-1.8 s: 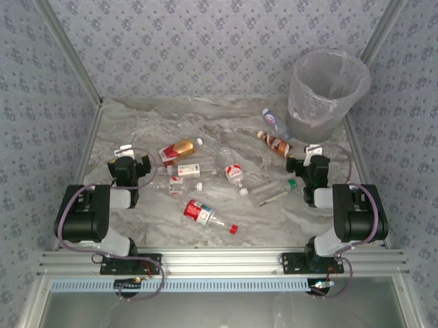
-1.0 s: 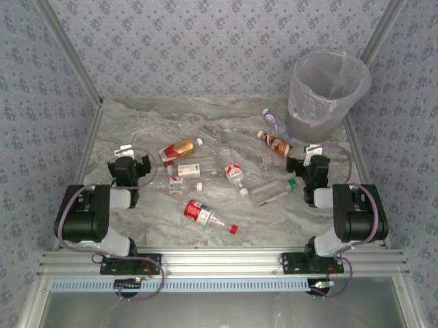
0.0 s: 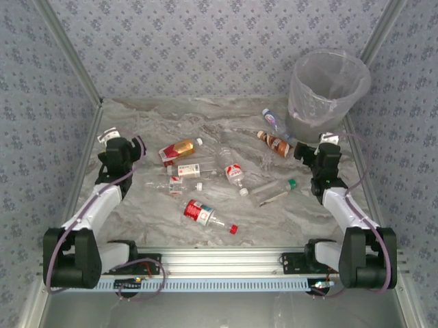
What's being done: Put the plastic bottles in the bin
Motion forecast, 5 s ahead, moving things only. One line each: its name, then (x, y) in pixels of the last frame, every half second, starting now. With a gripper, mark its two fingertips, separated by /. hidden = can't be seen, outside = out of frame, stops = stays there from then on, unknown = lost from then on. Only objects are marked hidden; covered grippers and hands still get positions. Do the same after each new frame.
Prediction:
clear bottle with green cap: (272, 192) (272, 192) (272, 192) (271, 192) (270, 191) (277, 187) (290, 170) (295, 128) (313, 99) (334, 74) hidden
robot's left gripper: (111, 151)/(134, 140) (126, 170)/(146, 156) (125, 173)/(142, 155) (125, 175)/(139, 157) (129, 177)/(143, 158) (131, 172)/(146, 155) (134, 168)/(149, 152) (141, 163)/(155, 149) (148, 162)/(162, 149) stops
robot's right gripper: (303, 144)/(327, 151) (290, 161)/(309, 177) (275, 175)/(291, 194) (271, 177)/(283, 197) (272, 181)/(281, 196) (276, 182)/(283, 194) (290, 163)/(300, 173) (292, 121)/(305, 127) (318, 71)/(332, 76) (333, 64)/(347, 67) (319, 77)/(334, 78)

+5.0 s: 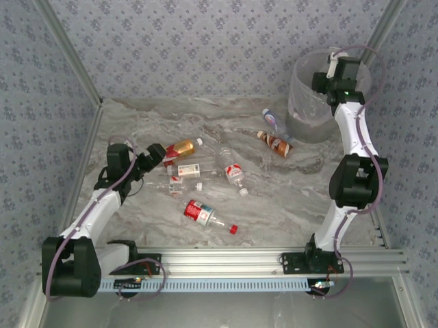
clear bottle with white cap and red-white label: (174, 185) (174, 185) (174, 185) (174, 185) (174, 185) (174, 185) (173, 186) (173, 185) (174, 178) (175, 172) (182, 164)
robot's left gripper: (149, 163)/(163, 149) (149, 165)/(163, 151) (150, 165)/(164, 151) (150, 165)/(164, 151) (143, 172)/(159, 156) (140, 191)/(153, 171) (144, 193)/(154, 173) (146, 194)/(153, 180) (147, 191)/(153, 177) (146, 180)/(148, 166) (153, 158)/(159, 147)
robot's right gripper: (319, 77)/(334, 78) (318, 80)/(339, 83) (318, 79)/(342, 83) (289, 86)/(317, 85) (260, 117)/(285, 112) (263, 121)/(289, 119) (270, 123)/(297, 123) (272, 124)/(299, 124) (272, 125)/(299, 126) (269, 128)/(296, 128) (242, 143)/(265, 137)

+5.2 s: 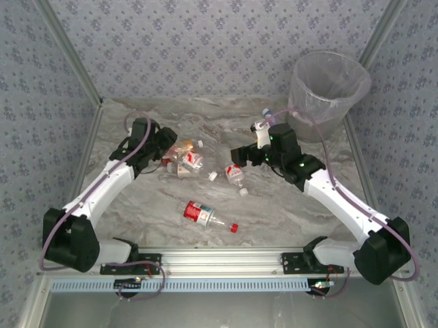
clear bottle with white cap and red-white label: (190, 159) (202, 157) (206, 155) (211, 155) (212, 156) (221, 153) (240, 141) (271, 115) (308, 84) (332, 62) (336, 58)
robot's left gripper: (164, 145)/(172, 136) (185, 134)/(194, 128) (194, 132)/(202, 128) (198, 133)/(207, 128) (194, 133)/(210, 124) (171, 130)/(189, 120) (153, 142)/(171, 130) (145, 150)/(163, 136) (142, 152)/(161, 139) (140, 155)/(159, 142) (139, 159)/(156, 145)
robot's right gripper: (233, 151)/(255, 143) (212, 166)/(231, 156) (203, 171)/(220, 162) (199, 166)/(213, 161) (201, 166)/(213, 162) (209, 163)/(222, 160) (228, 148)/(241, 145) (256, 121)/(271, 119) (304, 78)/(322, 79) (320, 62)/(339, 65) (327, 59)/(346, 61)

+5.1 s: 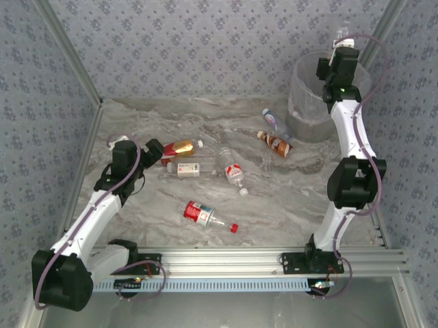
clear bottle with white cap and red-white label: (337, 58) (339, 72) hidden hidden hidden hidden hidden hidden (327, 96) stops
robot's left gripper: (138, 159)/(156, 145) (138, 161)/(155, 147) (137, 162)/(155, 147) (137, 162)/(155, 147) (137, 163)/(155, 148) (136, 165)/(153, 149) stops
robot's right gripper: (327, 61)/(346, 63) (331, 81)/(349, 82) (329, 85)/(351, 86) (326, 83)/(349, 85) (324, 68)/(351, 72) (297, 84)/(325, 86) (264, 122)/(288, 115) (264, 141)/(286, 134) (267, 144)/(288, 137) (269, 147)/(288, 140) (267, 152)/(283, 146)

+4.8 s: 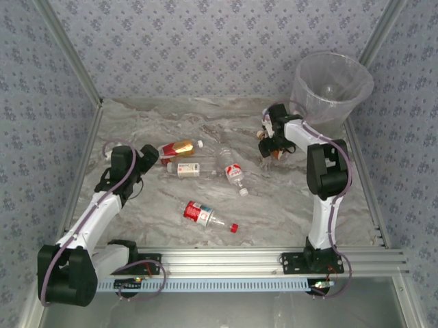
brown coffee bottle: (272, 146) (271, 146) (272, 146) (273, 144) (272, 138) (275, 124) (279, 109) (296, 87) (324, 70) stops
robot's left gripper: (137, 168)/(152, 151) (137, 168)/(152, 151) (137, 168)/(152, 151) (136, 169)/(151, 152) (139, 167)/(154, 150) (149, 157)/(163, 144) (171, 150)/(188, 145) (169, 150)/(187, 144) (165, 150)/(183, 143) (162, 152)/(181, 144) (161, 152)/(180, 145)
robot's right gripper: (267, 153)/(285, 146) (267, 152)/(281, 147) (268, 154)/(280, 150) (269, 152)/(280, 149) (269, 145)/(281, 143) (269, 132)/(282, 130) (272, 116)/(285, 114) (289, 93)/(303, 92) (314, 75)/(330, 76) (322, 66)/(337, 69) (324, 71)/(337, 75)

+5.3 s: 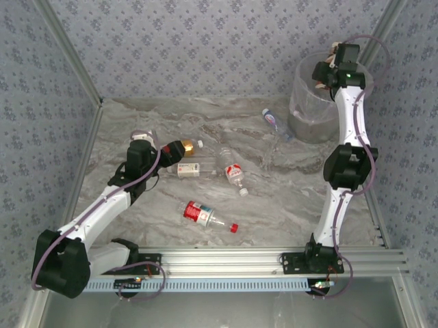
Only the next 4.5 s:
clear bottle with red cap and red label: (207, 216) (207, 216) (207, 216) (207, 216) (207, 216) (208, 217) (210, 221) (212, 217) (218, 202) (224, 186)
robot's left gripper: (161, 152)/(180, 145) (160, 155)/(179, 147) (154, 158)/(172, 147) (155, 173)/(172, 159) (168, 195)/(186, 179) (175, 207)/(196, 193) (181, 215)/(202, 203) (185, 214)/(199, 206) (198, 192)/(209, 184) (200, 171)/(212, 163)
robot's right gripper: (320, 71)/(334, 76) (314, 70)/(332, 77) (316, 70)/(335, 77) (322, 74)/(343, 82) (309, 103)/(335, 111) (287, 122)/(312, 127) (285, 130)/(311, 132) (285, 136)/(311, 137) (282, 143)/(308, 144) (262, 157)/(284, 154)

